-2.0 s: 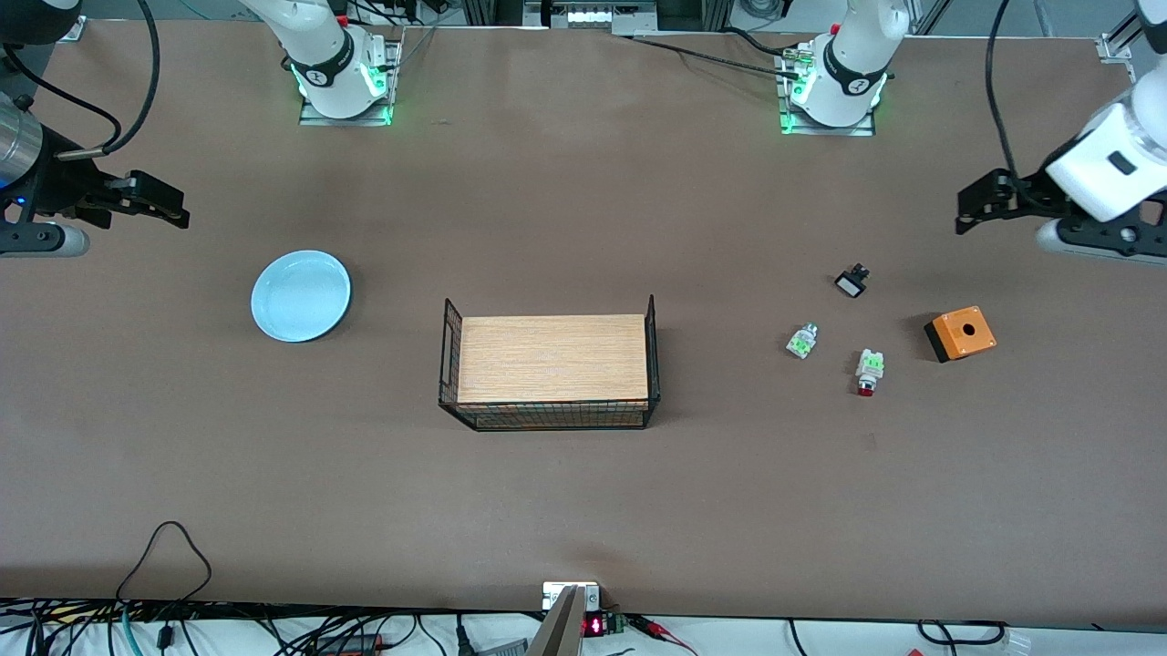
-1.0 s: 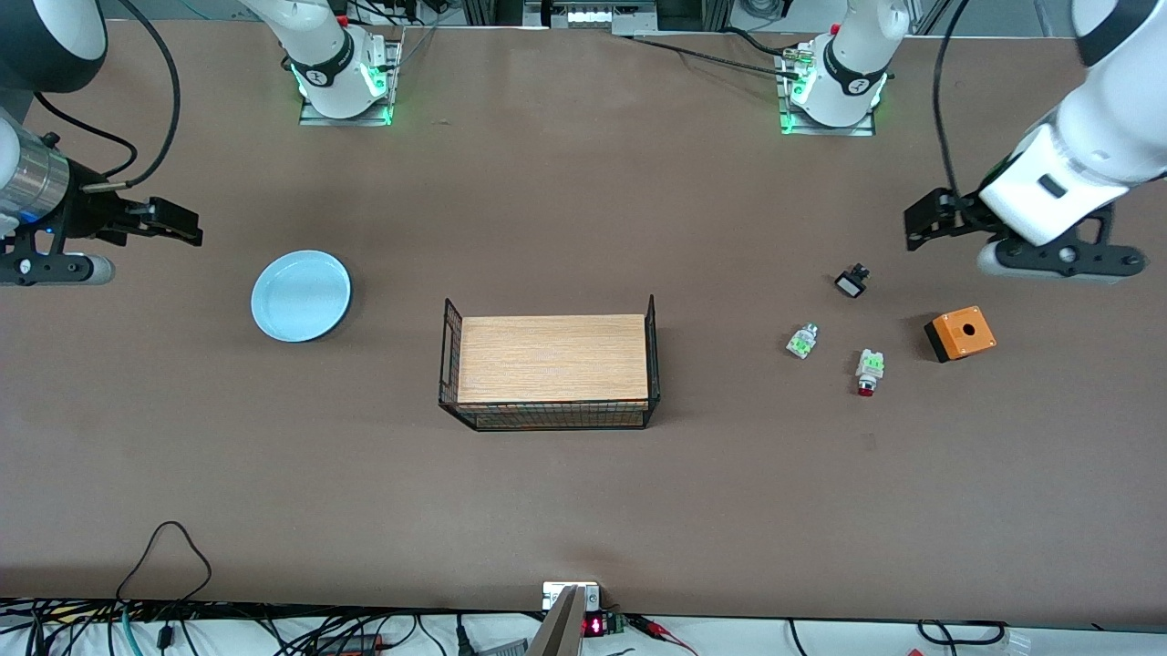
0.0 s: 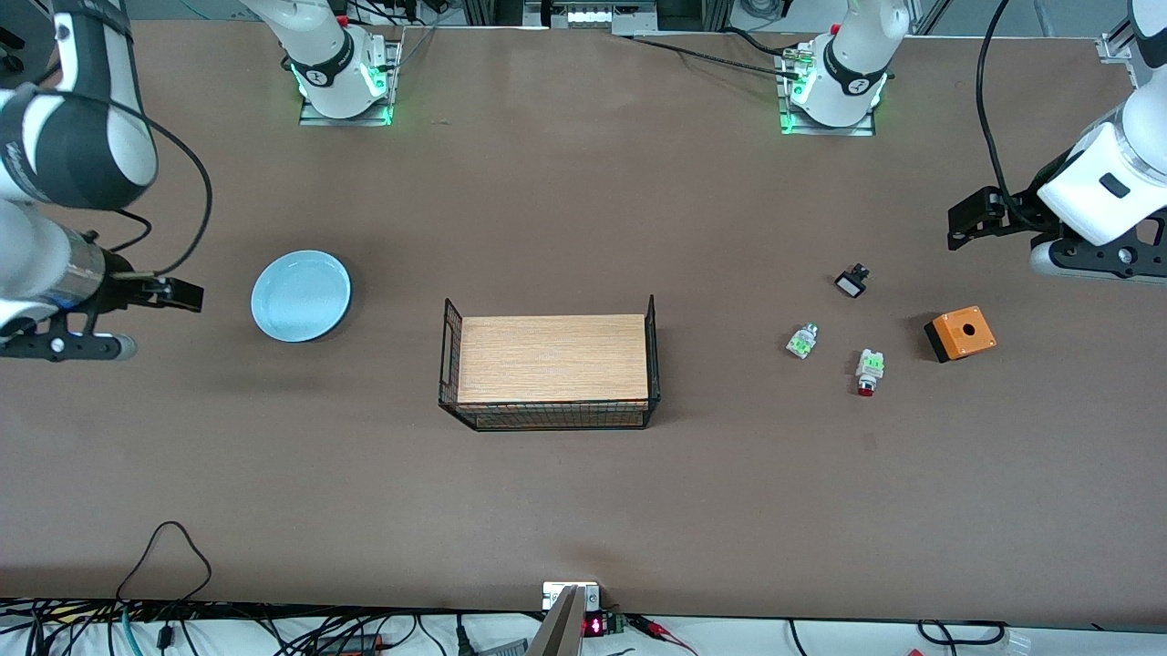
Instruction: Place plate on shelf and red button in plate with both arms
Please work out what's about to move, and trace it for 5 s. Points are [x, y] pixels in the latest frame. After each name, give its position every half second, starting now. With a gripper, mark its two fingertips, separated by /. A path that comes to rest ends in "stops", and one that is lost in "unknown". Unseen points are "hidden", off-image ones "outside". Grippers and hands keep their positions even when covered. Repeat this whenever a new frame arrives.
light blue plate: [301, 295] [301, 295] [301, 295] [301, 295] [301, 295] [301, 295] [304, 295] [304, 294] [301, 284] [339, 267] [383, 249]
robot's right gripper: [128, 302]/[195, 305] [171, 322]/[231, 324] [211, 305]/[262, 308] [228, 289]/[275, 293] [231, 281]/[275, 286] [241, 282]/[274, 285] [258, 285]/[269, 286] [259, 286]/[262, 286] [249, 271]/[250, 271] [228, 249]/[229, 249] [299, 216]/[300, 217]

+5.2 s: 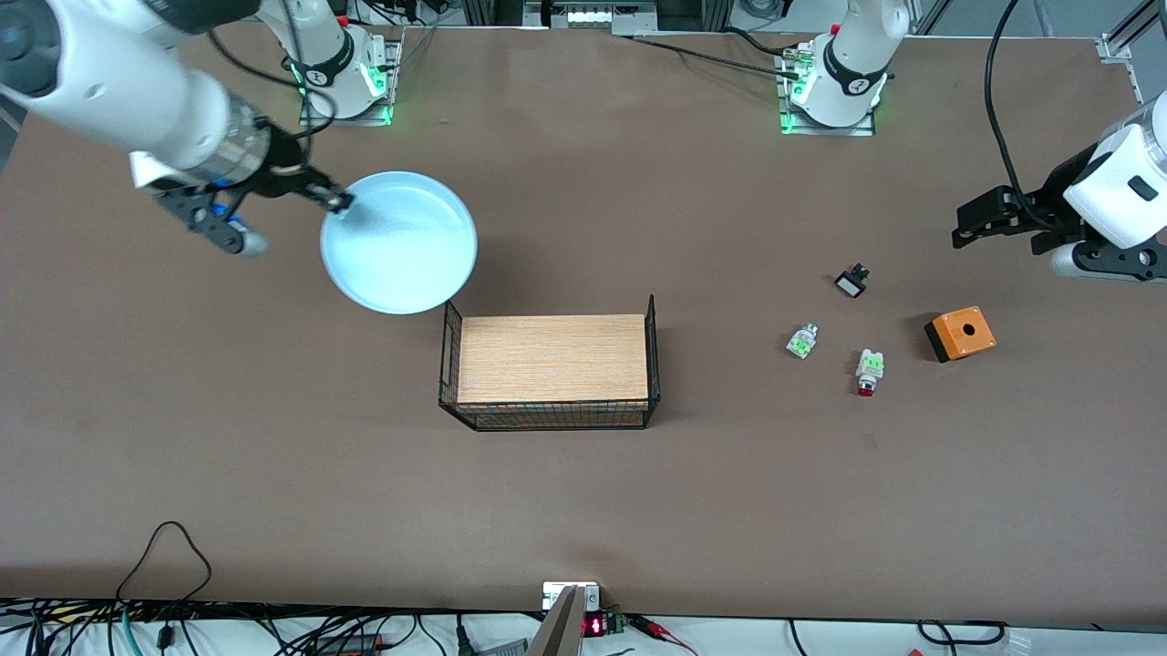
light blue plate: [399, 242] [465, 286] [528, 314] [547, 331] [544, 345] [548, 347] [557, 345] stops
red push button: [870, 372] [870, 372] [870, 372] [870, 372] [870, 372] [870, 372] [870, 372] [868, 371] [864, 362] [838, 352] [764, 327]
robot's left gripper: [956, 241]/[1029, 247] [956, 241]/[1029, 247] [949, 232]/[1020, 239] [891, 278]/[951, 285] [853, 328]/[906, 334] [844, 355]/[892, 369] [849, 355]/[893, 376] [853, 361]/[882, 376] [857, 362]/[876, 371] [838, 349]/[859, 362] [754, 319]/[778, 330]
robot's right gripper: [343, 201]/[345, 202] [422, 237]/[423, 238] [487, 266]/[488, 267] [509, 287]/[510, 288] [508, 301]/[509, 302] [500, 309]/[507, 318] [461, 306]/[493, 343] [370, 246]/[428, 270] [185, 272]/[260, 278] [68, 256]/[143, 263] [81, 227]/[154, 232]

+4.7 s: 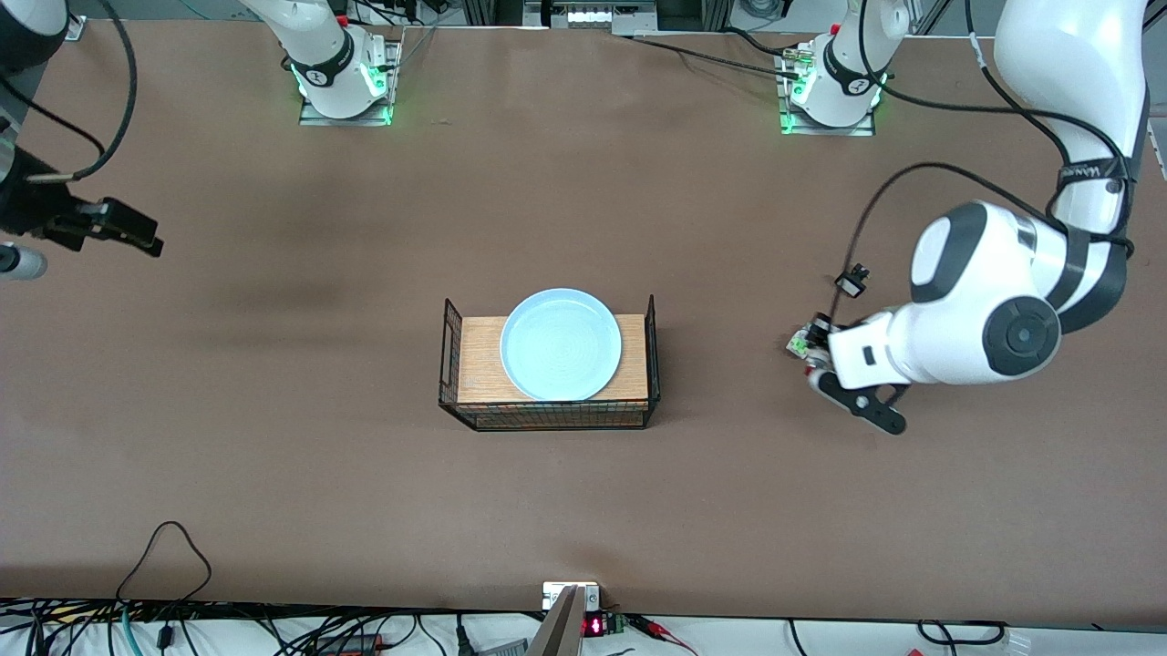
red push button: [817, 350] [715, 306] [645, 318] [583, 344] [573, 355] stops
robot's left gripper: [809, 342]/[831, 355] [696, 288]/[720, 296] [591, 293]/[616, 297] [560, 334]/[584, 335] [557, 347]/[581, 348] [557, 346]/[580, 347] [544, 342]/[599, 345] [625, 285]/[688, 287] [762, 256]/[830, 272] [915, 233]/[989, 252] [963, 218]/[1036, 230]
robot's right gripper: [84, 243]/[156, 249] [79, 223]/[152, 228] [95, 223]/[169, 226] [89, 218]/[163, 220] [92, 216]/[166, 217] [99, 205]/[172, 205] stops

